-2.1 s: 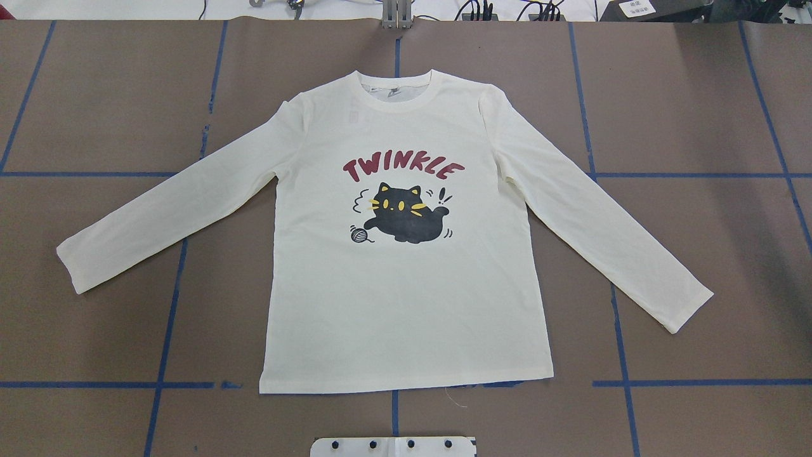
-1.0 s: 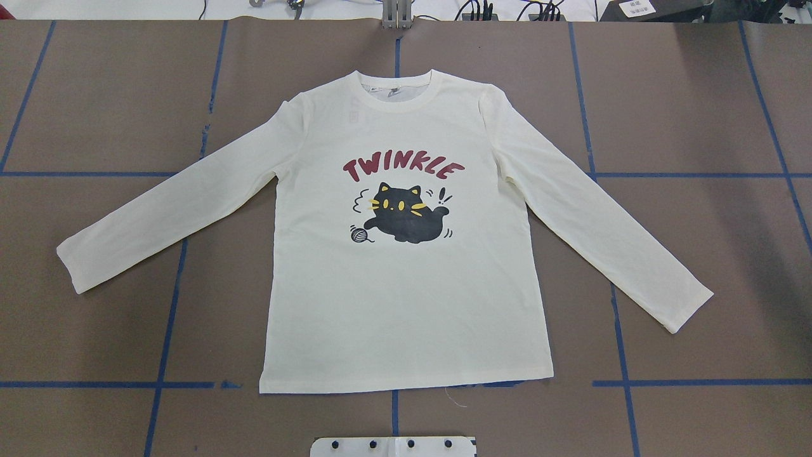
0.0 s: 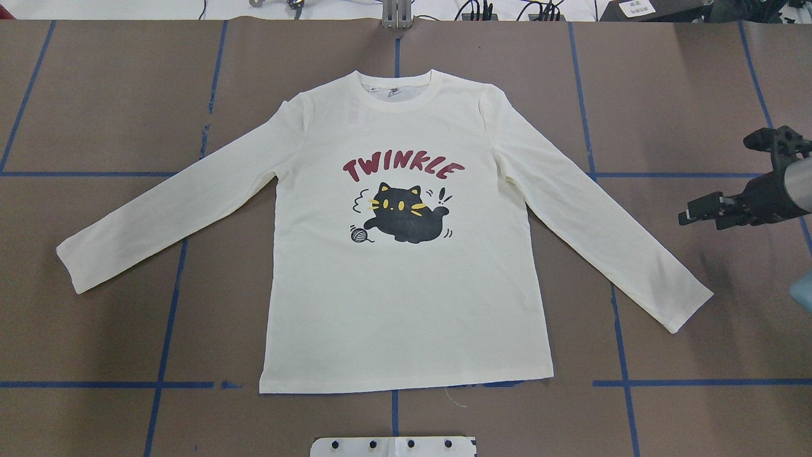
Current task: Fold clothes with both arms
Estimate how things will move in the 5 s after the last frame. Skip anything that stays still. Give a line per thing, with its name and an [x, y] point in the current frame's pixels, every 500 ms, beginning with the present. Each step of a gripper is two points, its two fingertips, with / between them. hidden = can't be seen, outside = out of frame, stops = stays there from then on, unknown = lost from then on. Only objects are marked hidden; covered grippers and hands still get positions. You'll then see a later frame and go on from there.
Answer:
white long-sleeved cat shirt: [398, 234] [398, 234] [398, 234] [398, 234] [398, 234] [395, 232] [389, 231] [378, 231] [375, 232] stops
robot's left gripper: outside outside outside outside outside outside outside outside outside outside outside/[24, 150]
robot's right gripper: [683, 219]/[719, 222] [689, 264]/[725, 271] [685, 283]/[722, 294] [685, 283]/[720, 294] [698, 289]/[704, 291] [683, 280]/[684, 281] [541, 179]/[541, 179] [377, 117]/[378, 117] [294, 150]/[295, 151] [256, 188]/[261, 189] [223, 156]/[269, 172]

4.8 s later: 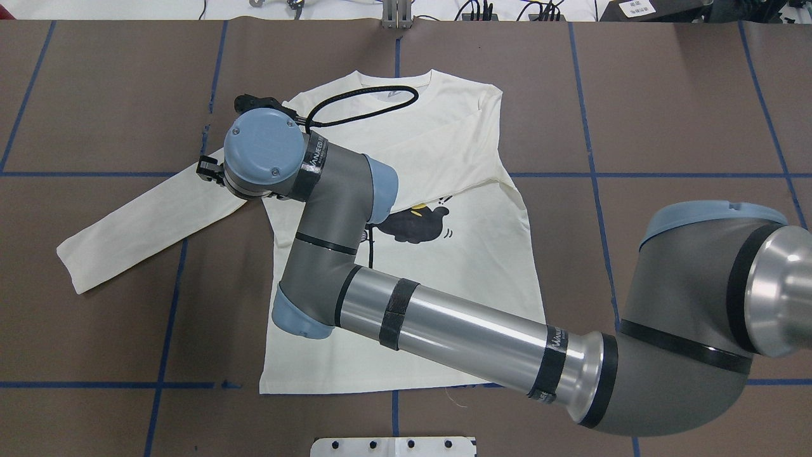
white long-sleeved cat shirt: [372, 234] [372, 234] [372, 234] [372, 234] [372, 234] [372, 234] [373, 234] [378, 234] [392, 235] [400, 237] [401, 237]
robot's left gripper: outside [45, 167]/[82, 175] [26, 218]/[66, 219] [36, 237]/[75, 236] [47, 248]/[84, 247] [49, 254]/[81, 254] [70, 256]/[71, 256] [127, 235]/[127, 235] [311, 198]/[312, 197] [490, 177]/[491, 177] [515, 204]/[532, 197]
robot's right gripper: [228, 180]/[263, 189] [276, 118]/[324, 142] [397, 103]/[439, 125] [417, 97]/[459, 118] [421, 94]/[463, 115] [423, 97]/[465, 118] [430, 102]/[471, 123] [444, 102]/[485, 123] [584, 118]/[624, 132] [655, 129]/[694, 141] [658, 131]/[696, 142]

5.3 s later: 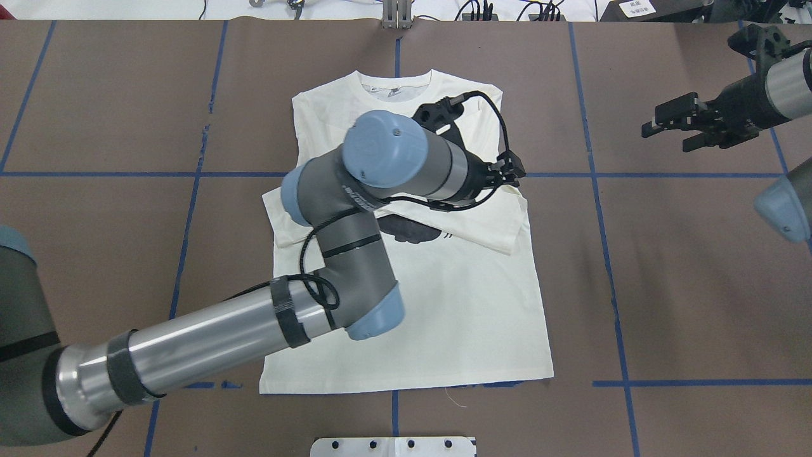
robot's left gripper: [475, 197]/[513, 179] [380, 174]/[423, 155] [305, 196]/[348, 185] [294, 204]/[338, 192] [292, 206]/[336, 194] [289, 206]/[333, 194] [274, 269]/[319, 255] [250, 361]/[295, 345] [249, 390]/[292, 373] [259, 391]/[283, 381] [274, 395]/[278, 394]
robot's right gripper: [637, 135]/[676, 149] [548, 206]/[588, 224] [496, 316]/[538, 338] [506, 361]/[544, 381] [528, 364]/[562, 381] [540, 369]/[552, 375] [541, 371]/[542, 371] [537, 370]/[538, 371] [536, 369]/[537, 370] stops

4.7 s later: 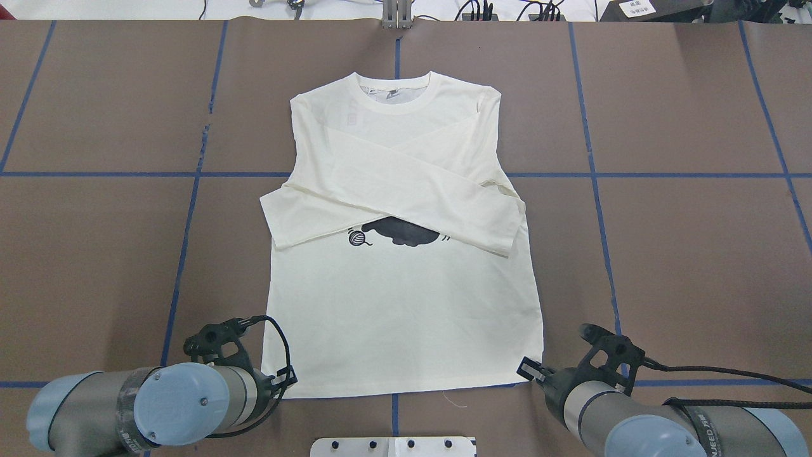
white long-sleeved cat shirt: [400, 240] [400, 241] [401, 243] [410, 256] [413, 258] [408, 205] [408, 188] stops
robot's left gripper: [264, 394]/[280, 386] [276, 396]/[278, 395] [284, 393]/[286, 392] [276, 380]/[278, 379] [292, 333]/[294, 332] [290, 186]/[292, 185] [288, 137]/[290, 137] [287, 137]/[288, 136] [285, 136]/[288, 135] [272, 117]/[289, 110] [269, 114]/[286, 106]
robot's right gripper: [535, 367]/[536, 368] [539, 362]/[540, 363] [547, 364]/[548, 365] [563, 390]/[564, 391] [563, 361]/[564, 361] [535, 209]/[536, 209] [533, 139]/[534, 140] [528, 135]/[529, 135] [527, 133]/[529, 134] [504, 128]/[528, 139] [512, 199]/[543, 219]

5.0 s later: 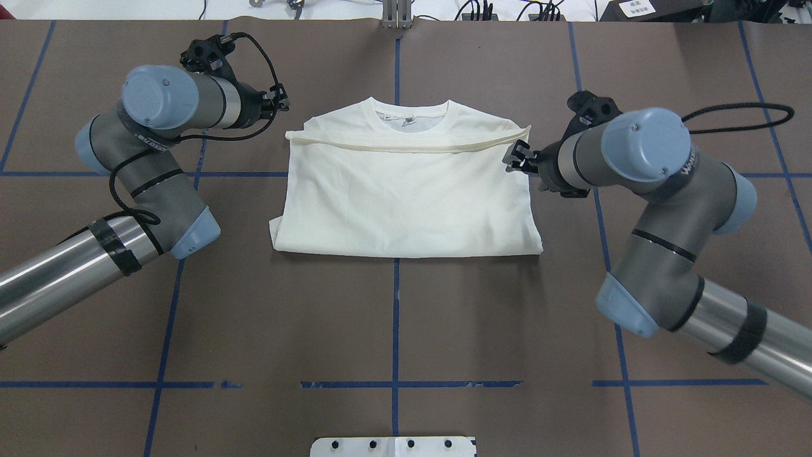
white long-sleeved cat shirt: [406, 183] [406, 183] [406, 183] [406, 183] [417, 195] [443, 235] [472, 305] [481, 334] [482, 339] [482, 339] [457, 315]
robot's left gripper: [269, 114]/[286, 106] [267, 115]/[284, 107] [266, 116]/[282, 109] [264, 120]/[282, 111] [221, 161]/[241, 151] [219, 199]/[241, 188] [266, 254]/[288, 242] [304, 292]/[330, 278] [315, 298]/[339, 285] [321, 311]/[341, 301] [326, 299]/[328, 299]
robot's right gripper: [512, 195]/[543, 214] [516, 232]/[545, 253] [524, 231]/[550, 250] [531, 240]/[532, 240] [540, 248]/[540, 248] [543, 331]/[543, 331] [550, 456]/[551, 456] outside [535, 433]/[572, 451] [530, 348]/[578, 378] [531, 340]/[578, 370]

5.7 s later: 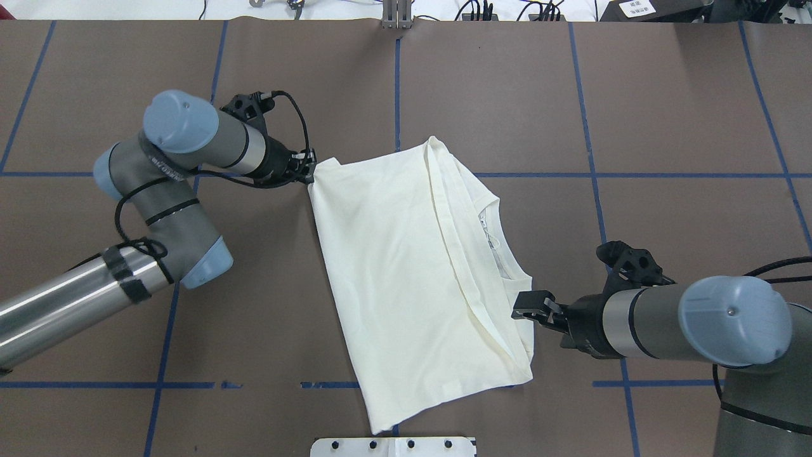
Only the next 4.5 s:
white long-sleeved cat shirt: [420, 279] [404, 244] [402, 235] stops
robot's left gripper: [311, 181]/[312, 181] [340, 121]/[341, 120] [345, 110]/[348, 109] [320, 116]/[326, 114] [318, 117]/[324, 114] [318, 117]/[323, 115] [318, 118]/[323, 116] [316, 119]/[322, 117] [313, 101]/[318, 99] [304, 99]/[310, 97]
robot's right gripper: [516, 315]/[561, 341] [497, 299]/[542, 316] [455, 295]/[501, 308] [425, 300]/[468, 307] [438, 308]/[451, 310] [457, 310]/[457, 310] [469, 317]/[470, 317] [458, 314]/[479, 317] [434, 321]/[478, 343] [441, 325]/[478, 352]

